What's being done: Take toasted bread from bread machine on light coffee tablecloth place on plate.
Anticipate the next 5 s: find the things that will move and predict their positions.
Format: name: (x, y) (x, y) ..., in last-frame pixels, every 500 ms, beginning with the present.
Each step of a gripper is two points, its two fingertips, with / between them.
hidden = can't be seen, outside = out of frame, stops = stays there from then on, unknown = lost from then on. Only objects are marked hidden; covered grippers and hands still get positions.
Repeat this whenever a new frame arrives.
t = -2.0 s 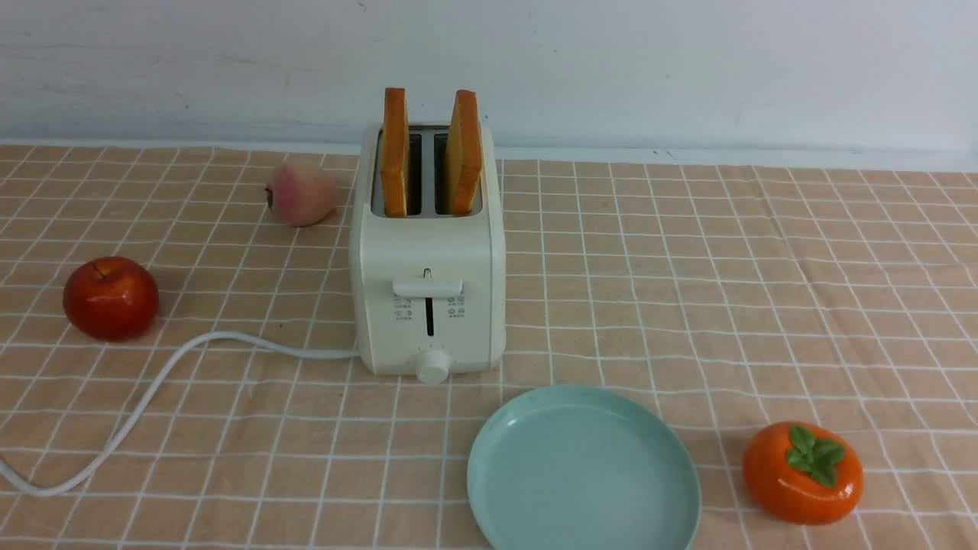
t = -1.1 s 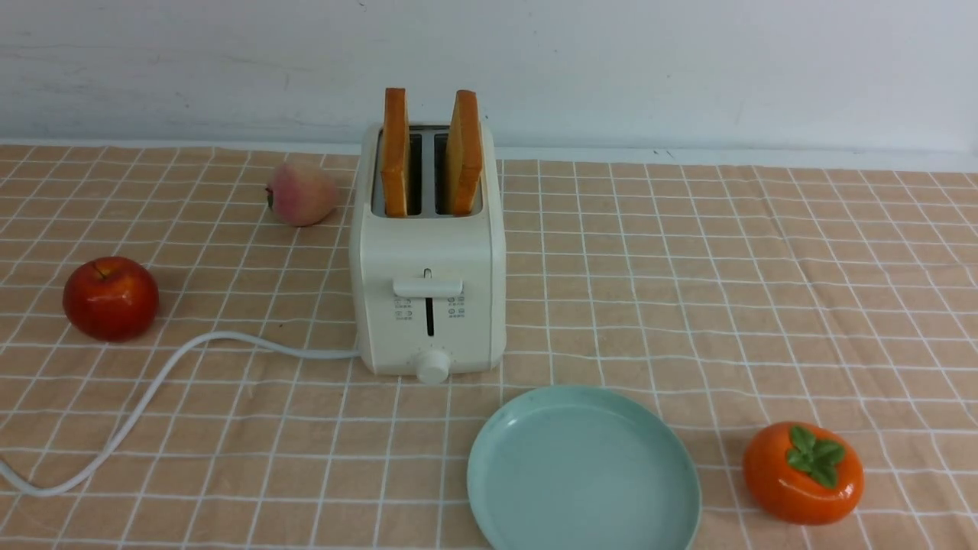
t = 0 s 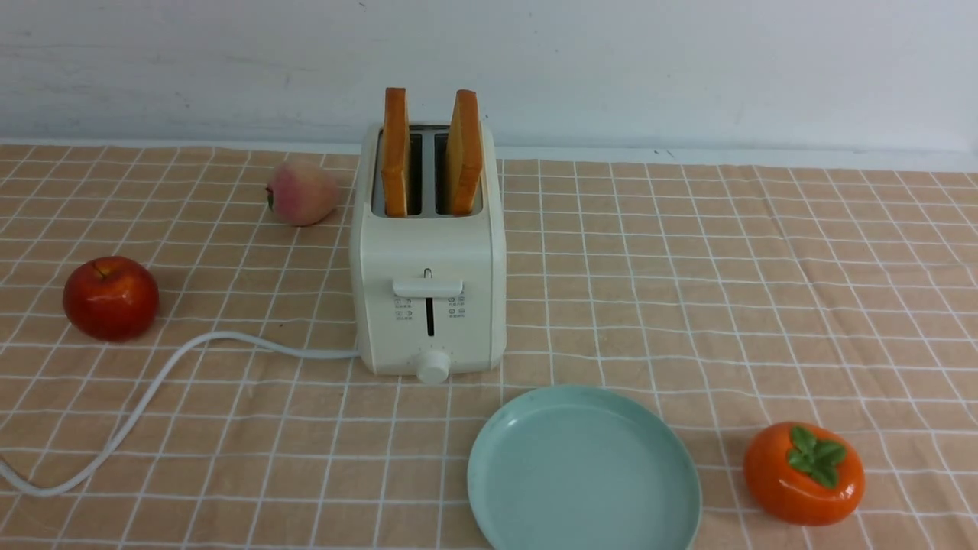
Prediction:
toasted bread slice: (465, 156) (465, 156) (465, 156) (465, 156) (505, 115) (573, 47) (610, 78) (600, 256) (590, 435) (590, 466) (584, 471)
robot's left gripper: outside outside (9, 381)/(52, 366) (14, 526)/(61, 511) outside outside outside outside outside/(162, 548) (114, 237)/(142, 214) (265, 99)/(320, 80)
robot's right gripper: outside outside outside (604, 169)/(628, 173) (450, 111)/(498, 111) (464, 118)/(477, 117) outside (608, 345)/(617, 343) (575, 425)/(592, 421) (597, 297)/(642, 273) (761, 201)/(824, 173)

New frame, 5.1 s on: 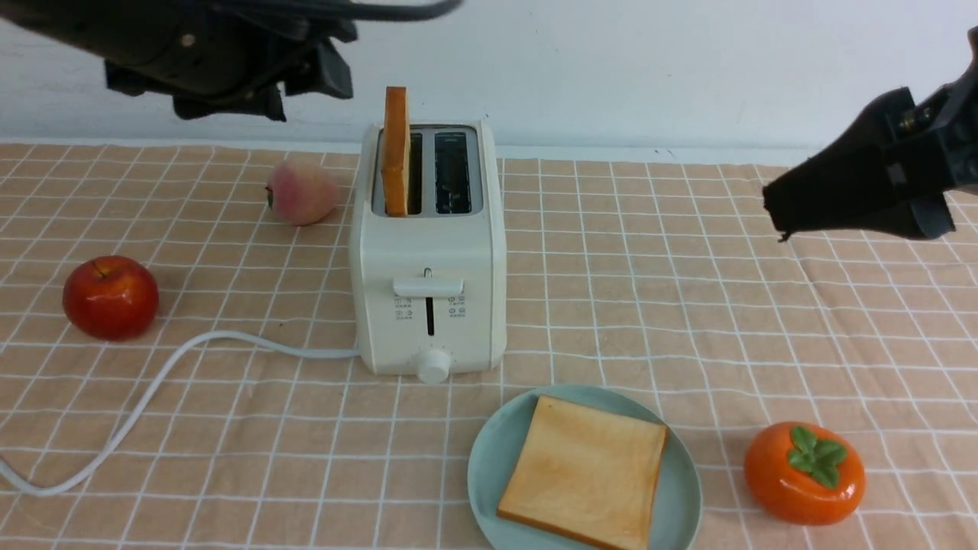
toasted bread slice: (582, 472) (582, 472) (582, 472) (582, 472) (589, 473) (602, 475) stops
toasted bread slice: (396, 154) (396, 154) (388, 150) (407, 172) (557, 401) (547, 446) (542, 455) stops
robot's left gripper: (288, 100)/(352, 86) (358, 148)/(420, 140) (378, 98)/(387, 98) (329, 35)/(340, 34) (510, 370)/(516, 366) (490, 433)/(510, 423) (374, 420)/(445, 409) (274, 385)/(279, 386) outside outside outside
robot's right gripper: (768, 209)/(831, 180) (773, 216)/(836, 187) (777, 223)/(839, 192) (786, 234)/(848, 201) (773, 238)/(833, 208) (771, 235)/(826, 209) (805, 240)/(852, 220) (887, 226)/(887, 226) outside outside outside

